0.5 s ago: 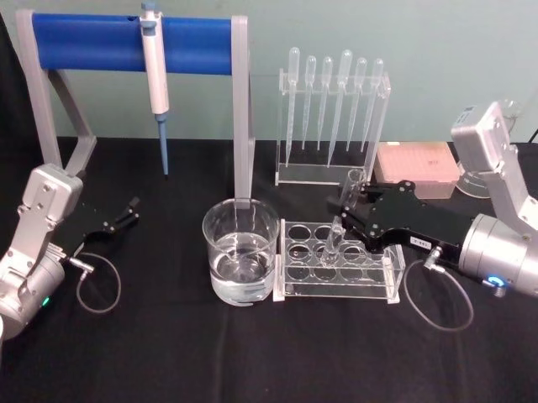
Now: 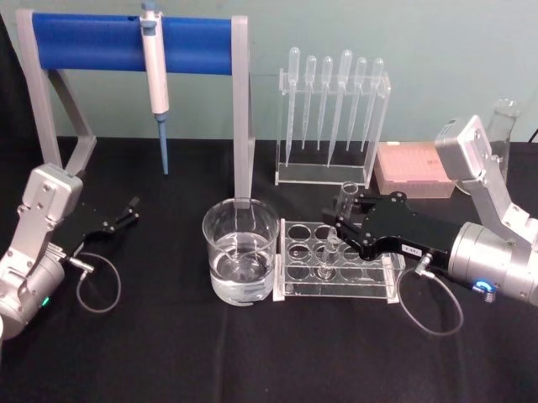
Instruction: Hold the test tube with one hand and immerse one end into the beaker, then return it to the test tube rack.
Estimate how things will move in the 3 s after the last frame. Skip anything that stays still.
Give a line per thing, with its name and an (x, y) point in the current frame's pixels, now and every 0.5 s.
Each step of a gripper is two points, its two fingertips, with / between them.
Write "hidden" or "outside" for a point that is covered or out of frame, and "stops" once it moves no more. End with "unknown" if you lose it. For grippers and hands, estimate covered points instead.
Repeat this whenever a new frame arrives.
glass test tube: (337, 230) (336, 236) (335, 241) (333, 244) stops
robot's right gripper: (328, 219)/(336, 209) (327, 223)/(335, 213) (323, 227)/(337, 208) (323, 187)/(358, 146) (389, 154)/(442, 127) (413, 194)/(467, 177) (405, 204)/(458, 186)

